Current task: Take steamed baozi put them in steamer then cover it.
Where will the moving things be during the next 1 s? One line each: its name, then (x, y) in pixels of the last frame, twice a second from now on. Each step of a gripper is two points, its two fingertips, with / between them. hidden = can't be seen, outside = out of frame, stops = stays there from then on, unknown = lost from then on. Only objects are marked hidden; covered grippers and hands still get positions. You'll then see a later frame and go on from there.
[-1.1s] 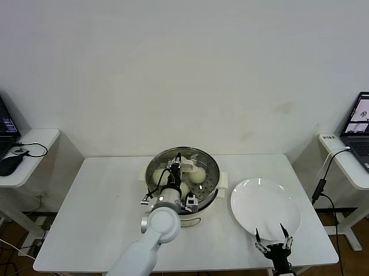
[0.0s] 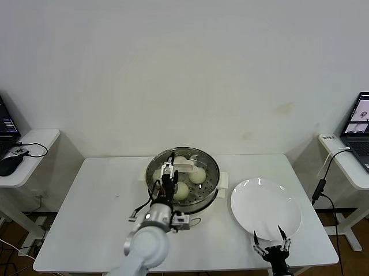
robot's left gripper: (175, 152)/(178, 169) (139, 164)/(158, 180) (102, 202)/(130, 205)
robot's right gripper: (279, 227)/(256, 231) (279, 225)/(255, 230) (270, 227)/(247, 233)

